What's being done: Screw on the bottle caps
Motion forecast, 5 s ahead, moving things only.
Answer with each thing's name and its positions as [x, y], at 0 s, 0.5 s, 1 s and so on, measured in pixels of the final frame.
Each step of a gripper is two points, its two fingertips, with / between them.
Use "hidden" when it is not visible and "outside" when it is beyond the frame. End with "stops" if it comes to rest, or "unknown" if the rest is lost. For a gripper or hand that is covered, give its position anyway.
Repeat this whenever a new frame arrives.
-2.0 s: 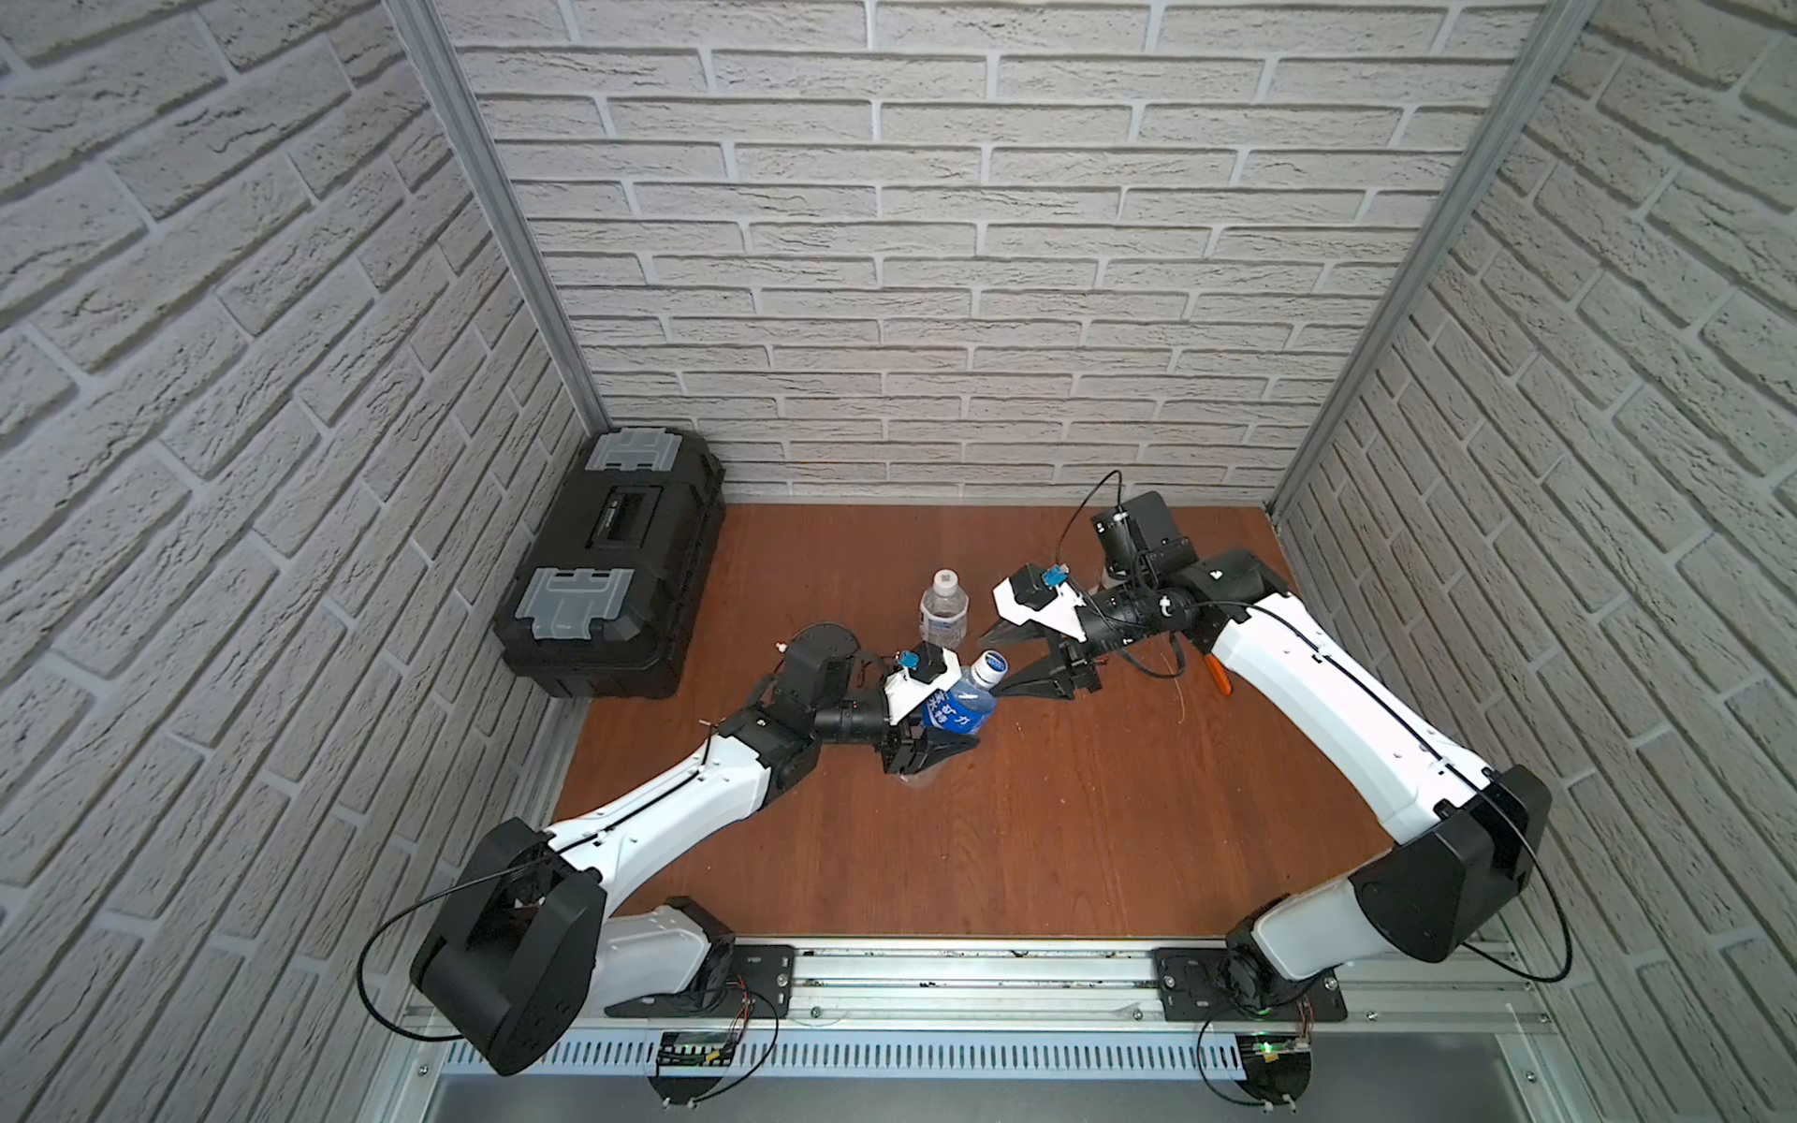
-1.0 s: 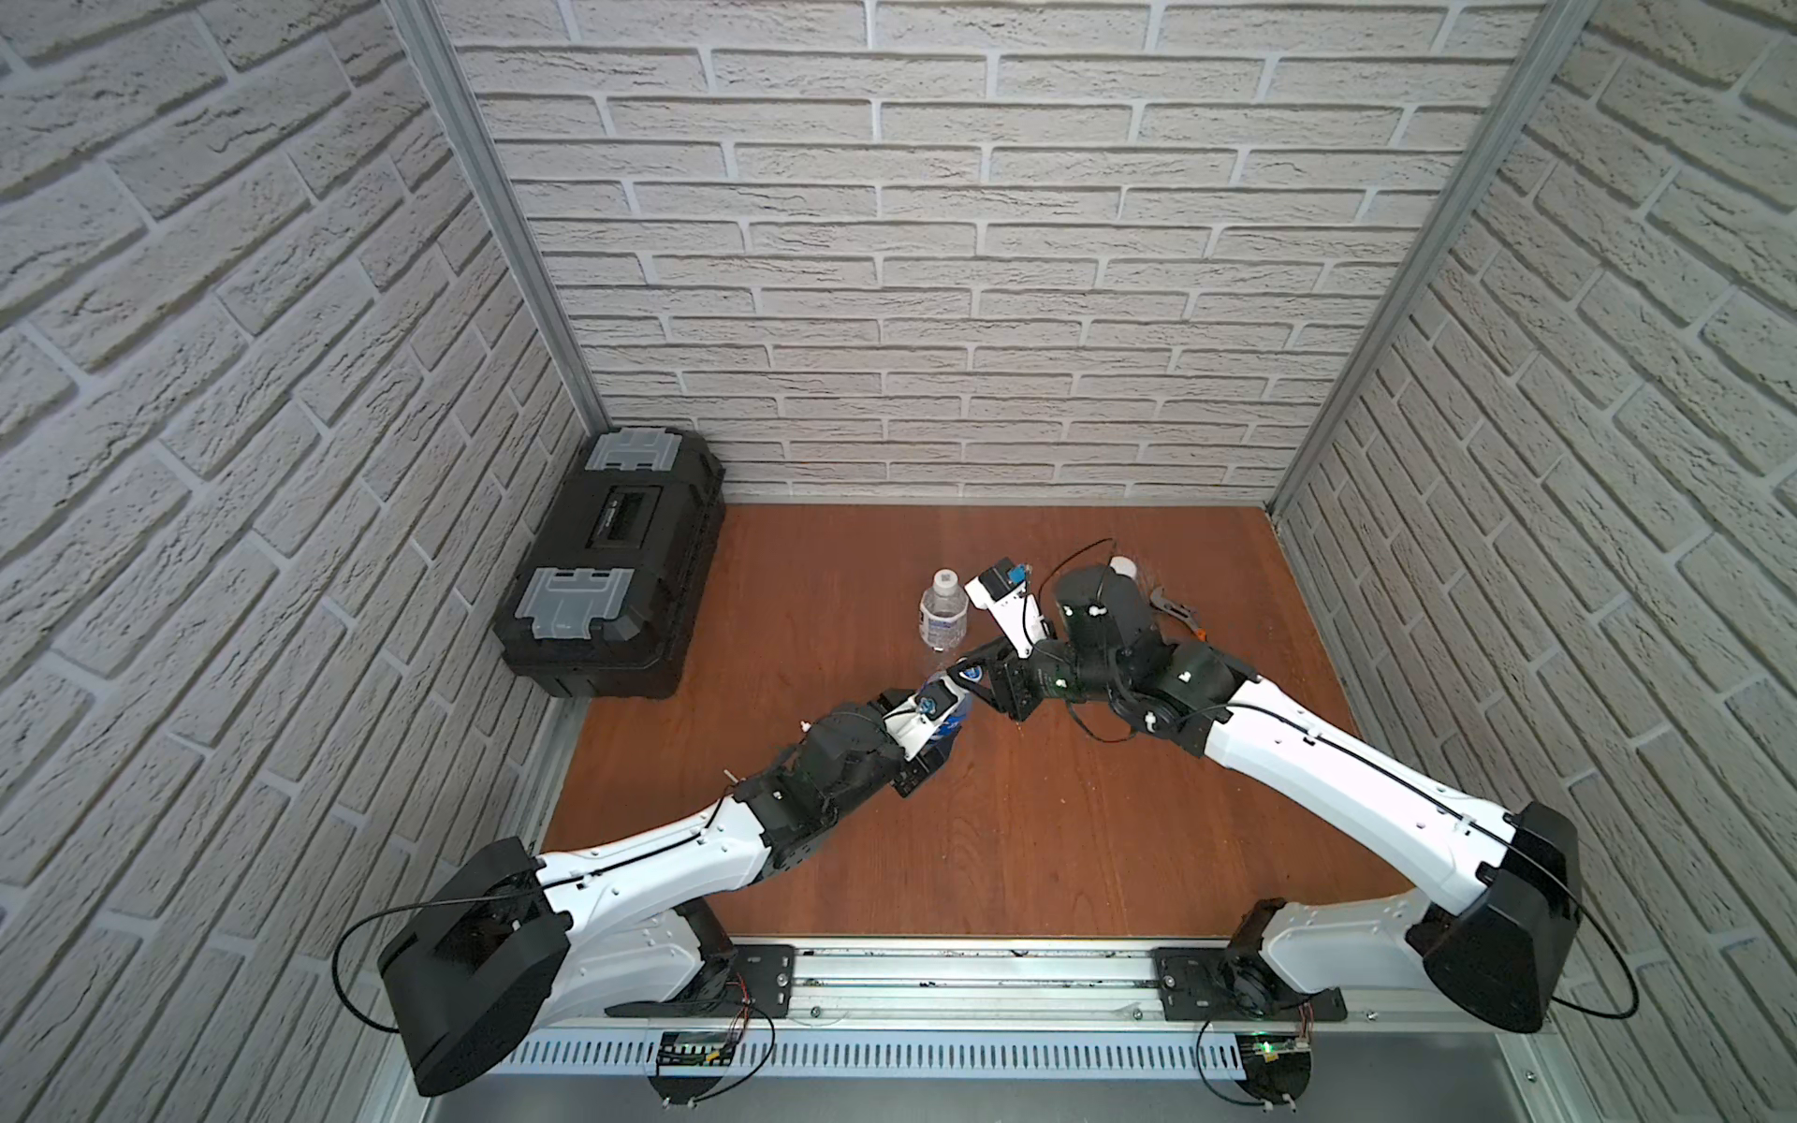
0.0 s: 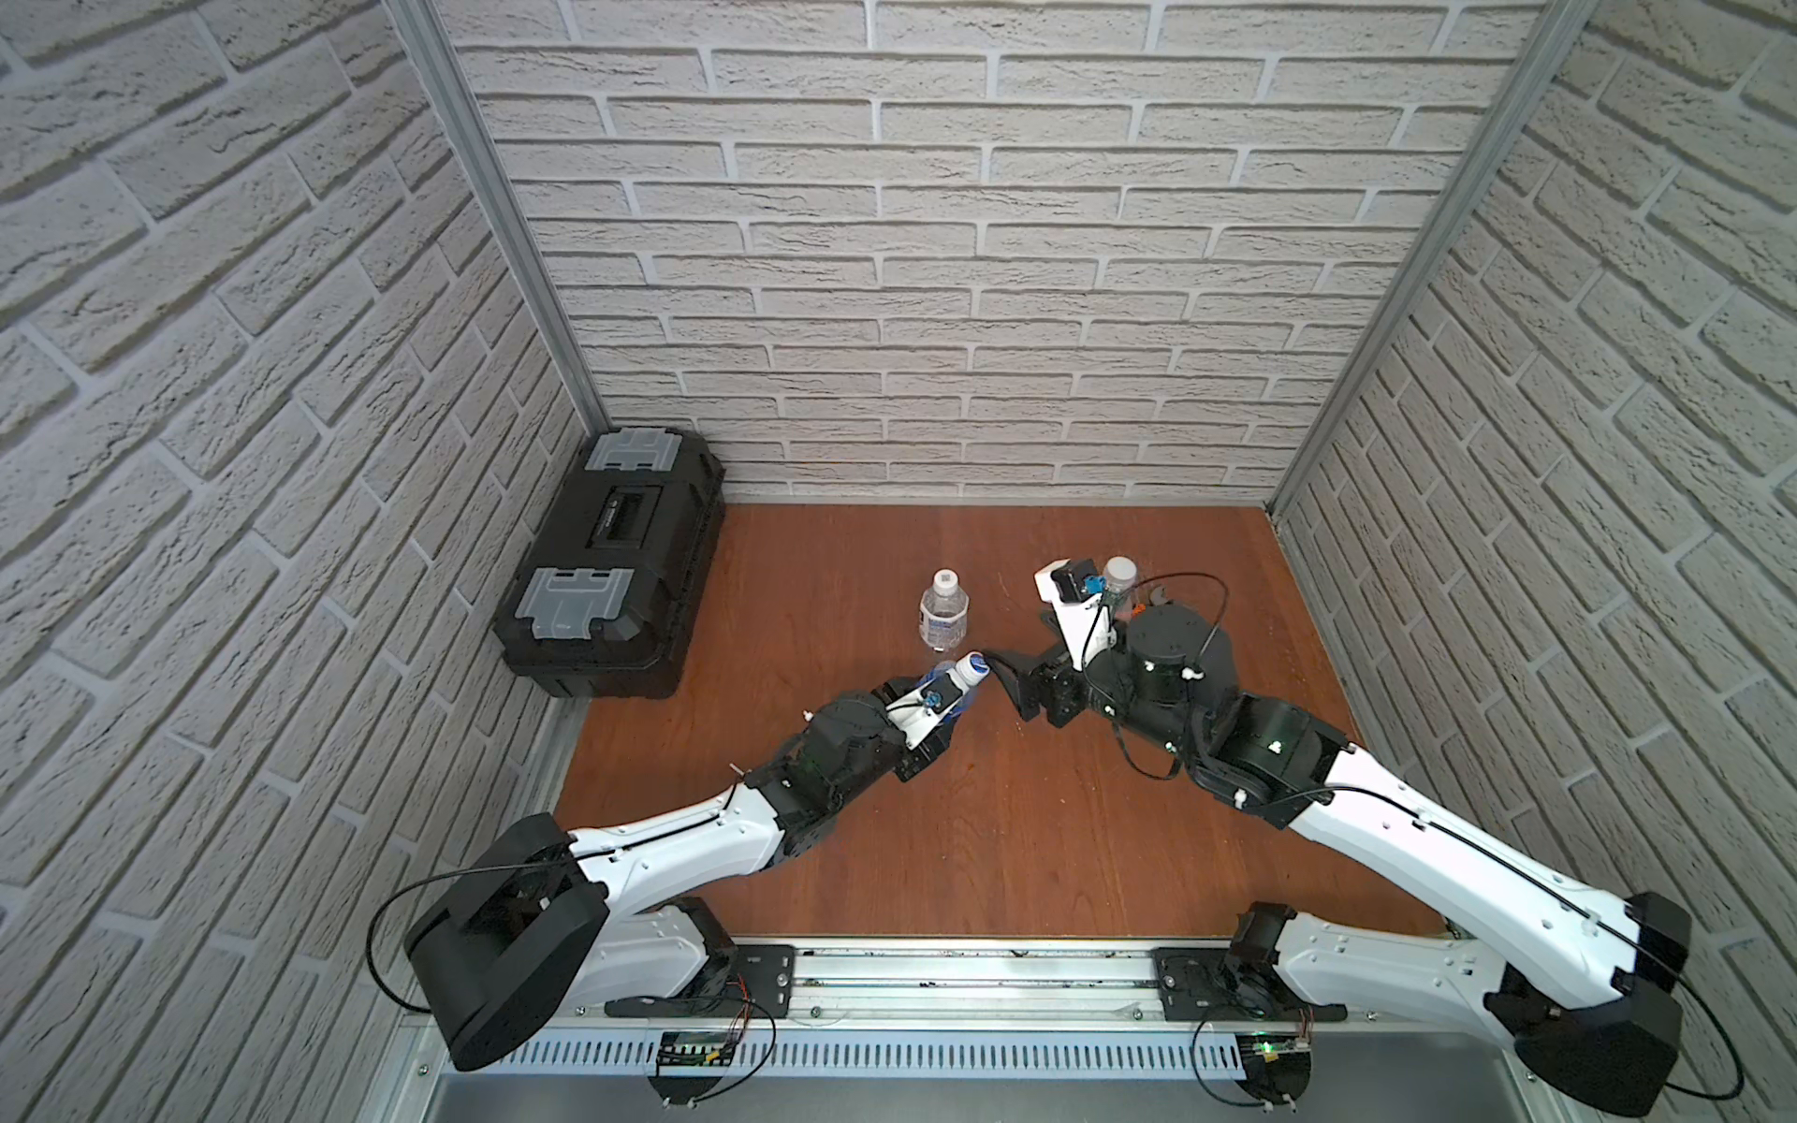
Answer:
white and blue bottle cap: [977, 663] [983, 666] [985, 670] [988, 679] [985, 671] [992, 677] [1015, 678] [995, 667] stops
robot's left gripper: [930, 682]/[960, 715] [931, 678]/[958, 712] [956, 700]/[971, 740] [964, 713]/[974, 754] [960, 709]/[973, 750] [935, 692]/[960, 731] [946, 677]/[967, 712] [928, 687]/[947, 724] [953, 698]/[967, 738] stops
robot's right gripper: [955, 661]/[974, 658] [983, 650]/[1037, 619] [1014, 721]/[1016, 655] [989, 701]/[980, 656] [981, 681]/[979, 668] [981, 673]/[993, 671] [1011, 662]/[1023, 677] [1009, 639]/[1045, 605] [1015, 701]/[1010, 650] [1009, 713]/[1000, 664] [1007, 708]/[999, 662]

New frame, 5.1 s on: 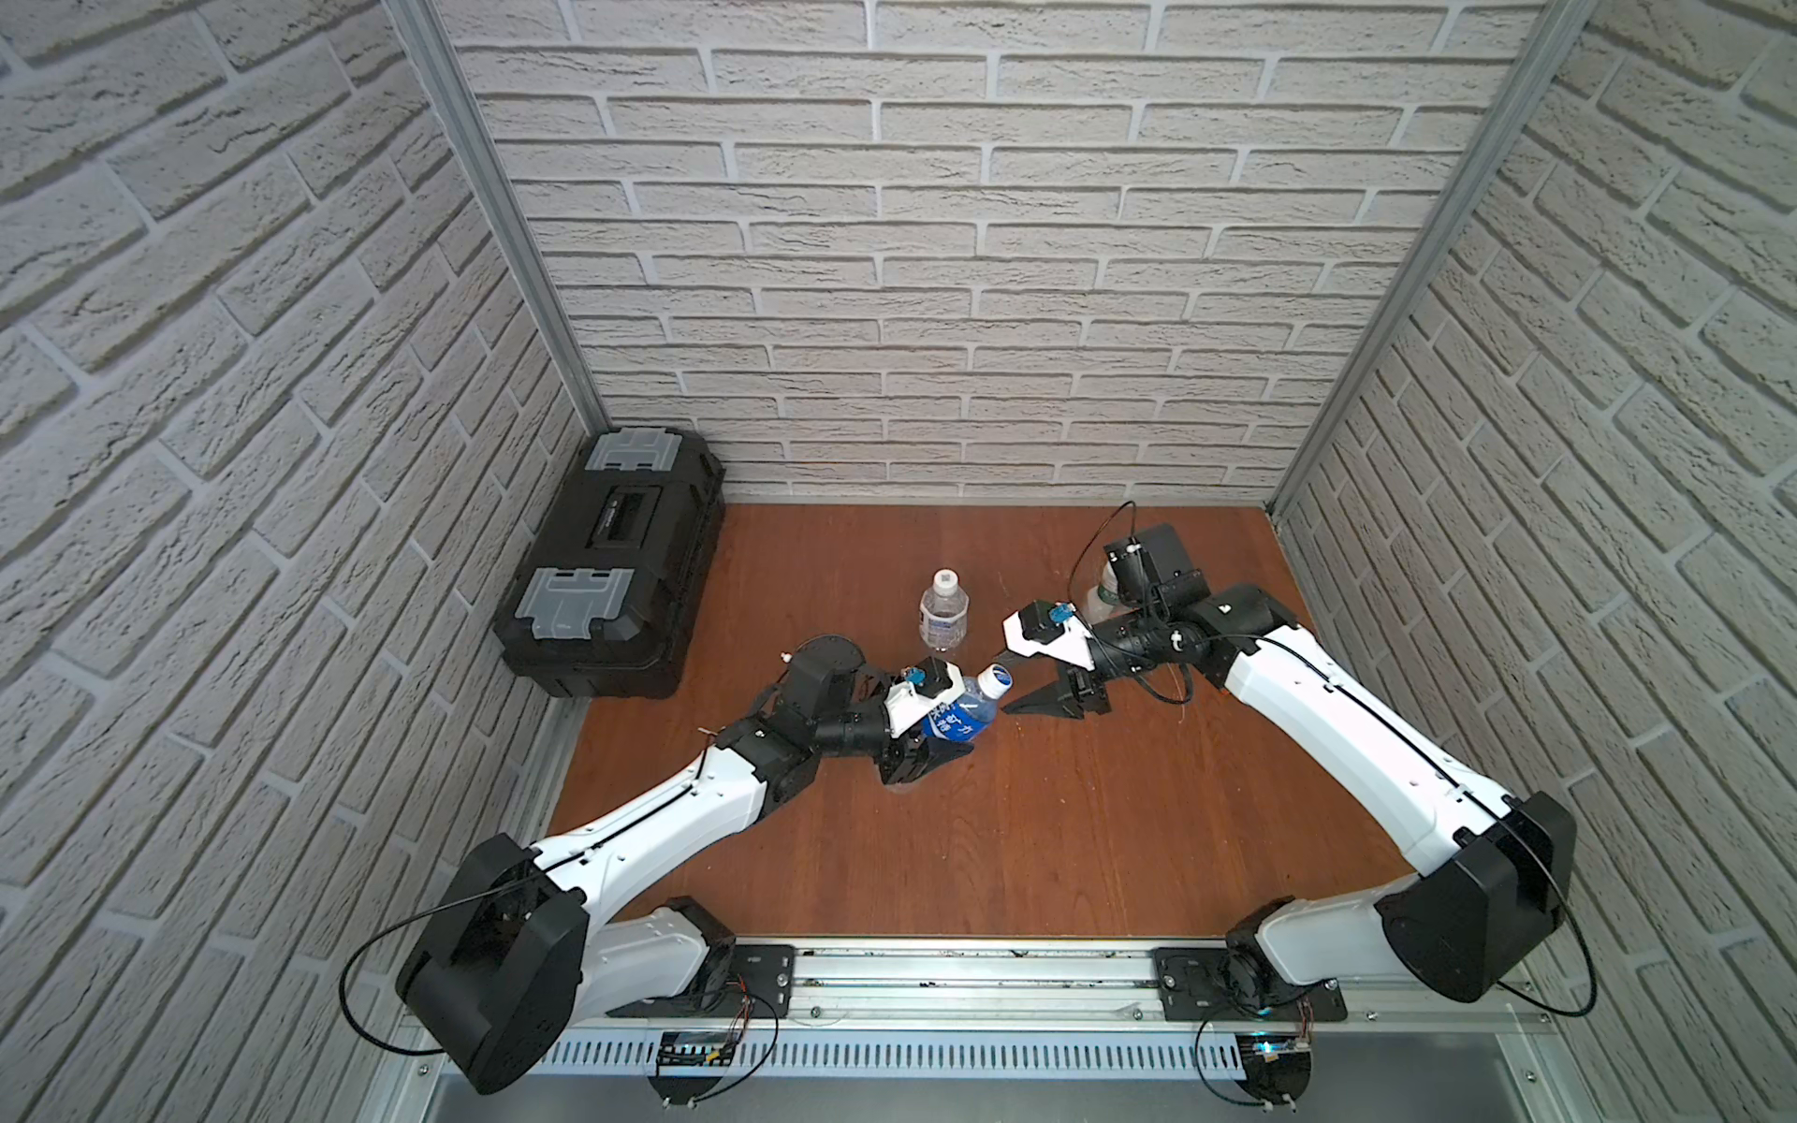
robot's right gripper: [1006, 707]/[998, 663] [998, 699]/[990, 664] [988, 687]/[984, 667] [995, 676]/[1008, 679] [1022, 664]/[1036, 679] [1029, 630]/[1067, 606] [1023, 722]/[1016, 665] [1017, 717]/[1008, 683] [1004, 709]/[999, 688] [999, 694]/[1009, 672] [980, 687]/[1005, 665]

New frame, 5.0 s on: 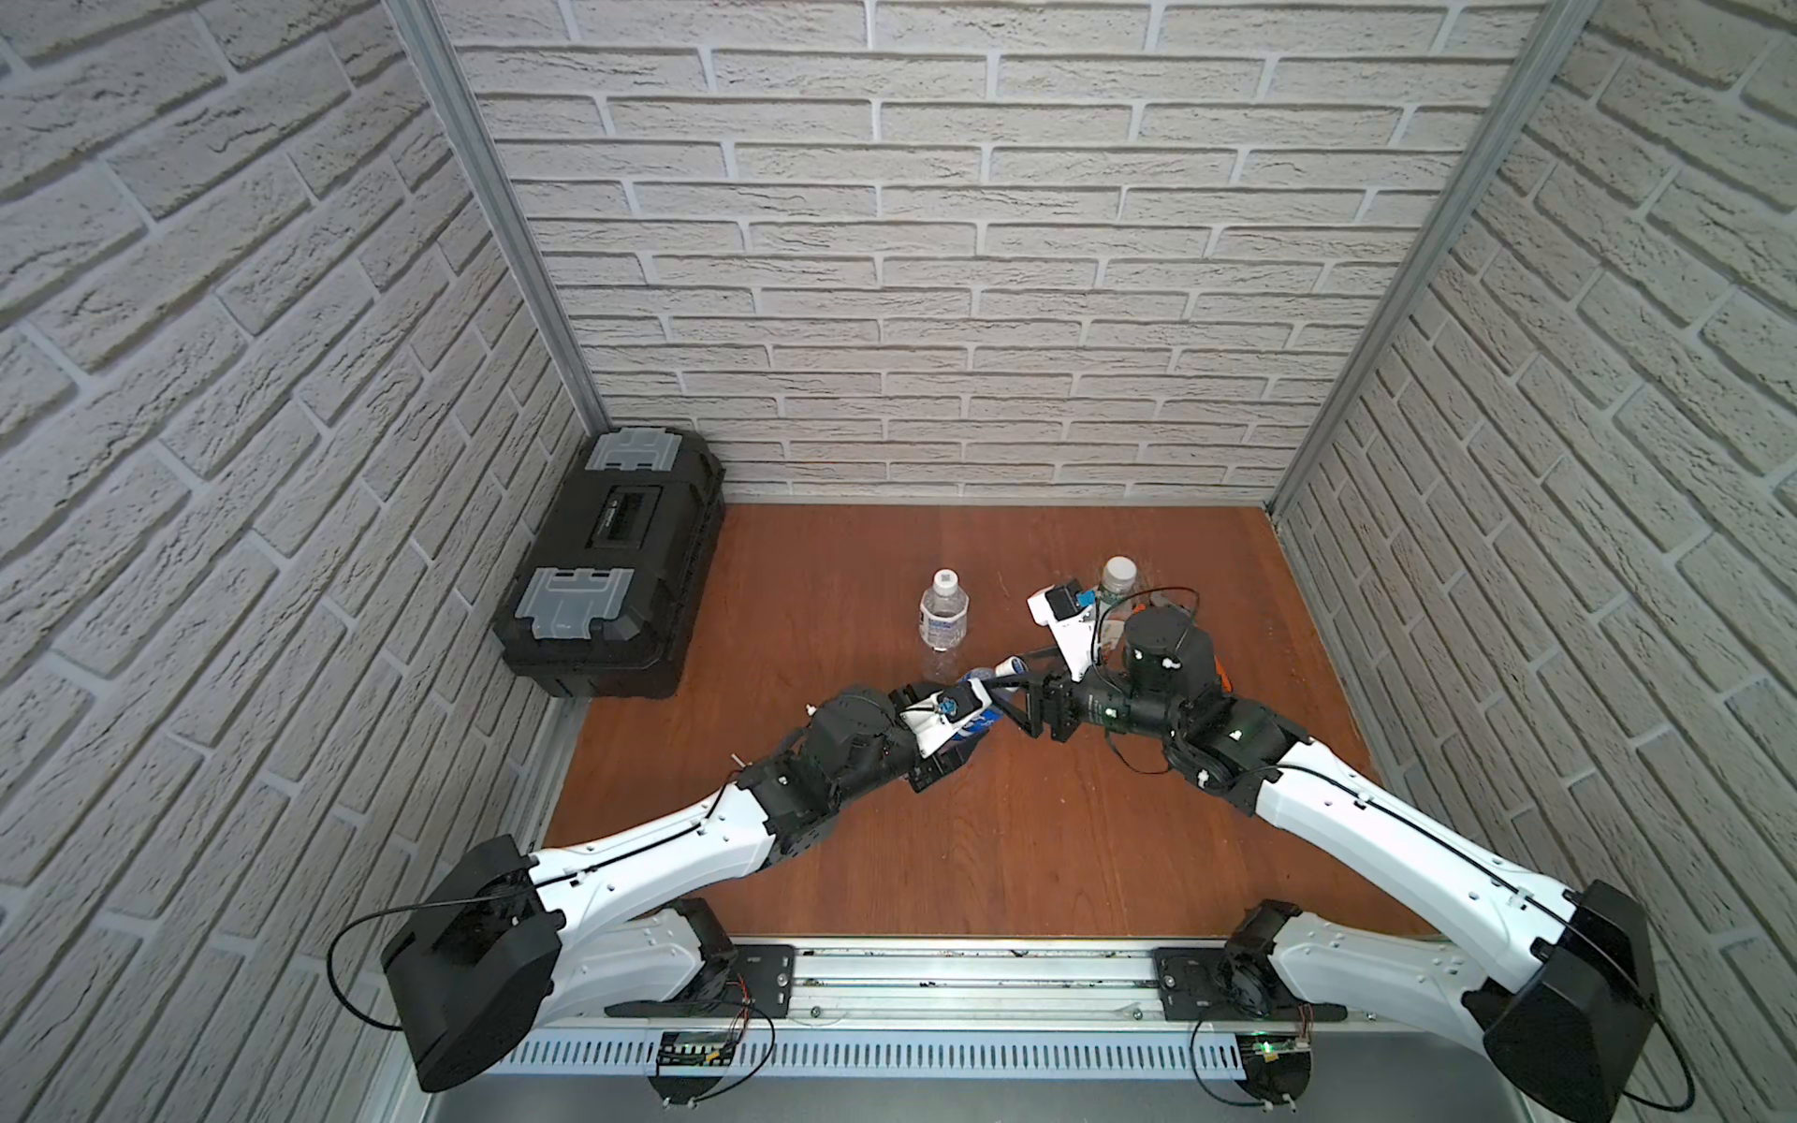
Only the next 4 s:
blue-label plastic bottle: [963, 722] [971, 724] [1007, 687] [1020, 678] stops
white and blue bottle cap: [1014, 668] [1016, 674] [1023, 639] [1031, 632] stops
robot's left gripper: [963, 691]/[986, 731] [952, 674]/[994, 734] [871, 645]/[931, 688] [817, 648]/[884, 671] [814, 650]/[881, 672] [710, 644]/[784, 636] [649, 683]/[718, 669] [682, 660]/[748, 654] [683, 660]/[748, 654]
robot's right gripper: [980, 687]/[1005, 665] [987, 665]/[1002, 655] [1014, 624]/[1034, 612] [1008, 623]/[1028, 611] [1011, 626]/[1052, 603] [1138, 629]/[1213, 611] [1149, 682]/[1214, 679] [1141, 645]/[1207, 643] [1140, 649]/[1206, 647]

